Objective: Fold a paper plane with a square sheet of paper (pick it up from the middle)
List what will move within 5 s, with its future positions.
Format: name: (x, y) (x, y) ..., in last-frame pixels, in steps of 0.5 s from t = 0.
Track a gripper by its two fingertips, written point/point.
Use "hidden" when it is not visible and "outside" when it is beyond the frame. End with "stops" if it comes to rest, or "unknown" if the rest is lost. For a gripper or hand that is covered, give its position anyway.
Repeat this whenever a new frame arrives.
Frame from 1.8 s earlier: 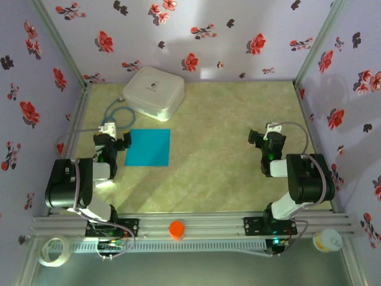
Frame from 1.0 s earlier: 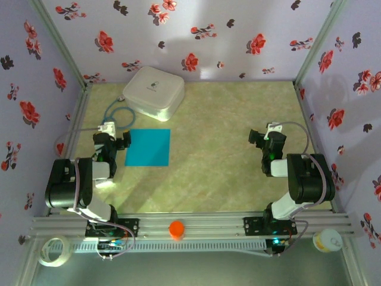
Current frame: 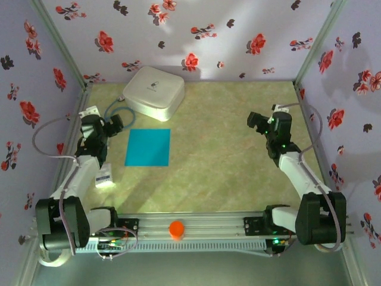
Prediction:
blue square sheet of paper: (148, 147) (148, 147) (148, 147) (163, 152) (178, 157) stops
robot's left gripper: (94, 125)/(115, 117) (136, 138)/(153, 133) (146, 145)/(164, 140) (163, 149)/(180, 144) (173, 147)/(193, 145) (164, 143)/(184, 141) (167, 148)/(186, 148) (168, 150)/(188, 151) (168, 154)/(188, 156) stops
robot's right gripper: (255, 115)/(274, 121) (230, 131)/(243, 141) (223, 134)/(235, 144) (225, 139)/(238, 149) (239, 139)/(254, 150) (238, 139)/(250, 151) (233, 143)/(245, 155) (232, 145)/(245, 157) stops

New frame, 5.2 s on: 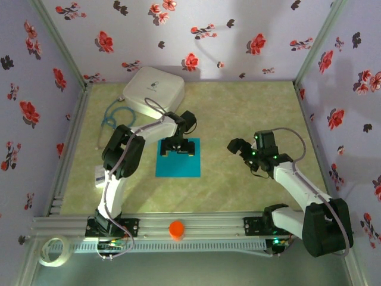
blue square sheet of paper: (178, 157) (178, 157) (179, 157) (183, 151) (196, 146) (204, 149) (201, 151) (199, 153) (197, 155) stops
robot's left gripper: (169, 156)/(188, 156) (169, 156)/(188, 156) (172, 155)/(186, 155) (180, 148)/(187, 148) (194, 139)/(200, 136) (199, 148)/(204, 144) (193, 155)/(202, 151) (187, 154)/(196, 151) stops
robot's right gripper: (230, 147)/(244, 159) (231, 148)/(245, 160) (230, 148)/(247, 159) (235, 148)/(252, 159) (236, 142)/(249, 154) (226, 143)/(237, 152) (221, 144)/(230, 153) (219, 146)/(228, 154) stops

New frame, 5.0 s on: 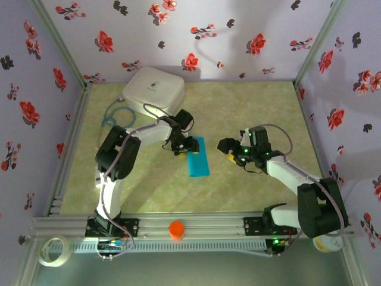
robot's right gripper: (217, 147)/(227, 156) (217, 148)/(227, 156) (218, 148)/(228, 156) (218, 148)/(228, 157) (218, 148)/(228, 157) (218, 148)/(228, 157) (217, 150)/(226, 158) (216, 152)/(224, 158) (215, 152)/(222, 158) (214, 153)/(222, 158) (211, 153)/(216, 157)

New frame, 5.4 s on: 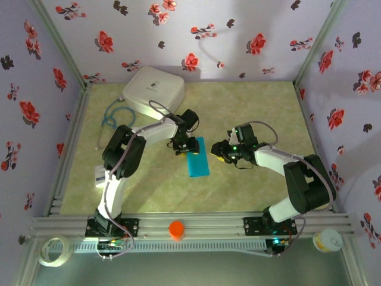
robot's left gripper: (184, 156)/(194, 155) (184, 156)/(195, 155) (184, 156)/(195, 155) (184, 156)/(195, 155) (184, 156)/(195, 155) (184, 156)/(195, 155) (184, 156)/(195, 155) (184, 156)/(195, 155) (179, 152)/(191, 151) (190, 145)/(190, 145) (196, 147)/(196, 147)
robot's right gripper: (211, 152)/(216, 156) (211, 153)/(216, 157) (211, 153)/(216, 157) (211, 153)/(216, 157) (210, 154)/(215, 158) (207, 154)/(208, 155) (203, 152)/(203, 152) stops

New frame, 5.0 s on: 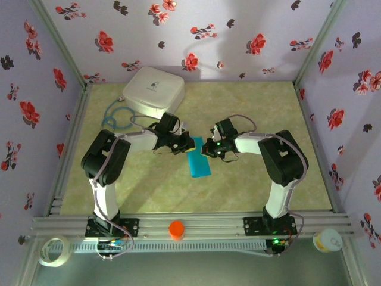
robot's left gripper: (196, 147)/(196, 147) (192, 155)/(192, 155) (191, 149)/(191, 149) (189, 150)/(189, 150) (190, 145)/(190, 145) (188, 146)/(188, 146) (186, 143)/(186, 143) (184, 140)/(185, 139) (181, 135)/(182, 134) (188, 140)/(189, 140) (193, 152)/(193, 152)

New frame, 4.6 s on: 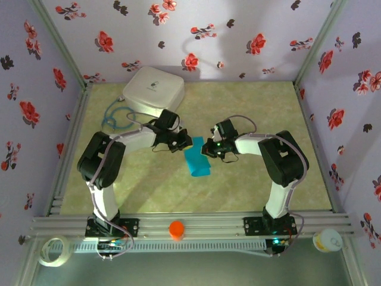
robot's left gripper: (192, 145)/(192, 145) (193, 154)/(193, 154) (190, 161)/(190, 161) (192, 157)/(192, 157) (191, 166)/(191, 166) (192, 164)/(192, 164) (191, 170)/(191, 170) (193, 170)/(193, 170) (193, 175)/(193, 175) (192, 180)/(192, 180) (192, 164)/(192, 164)

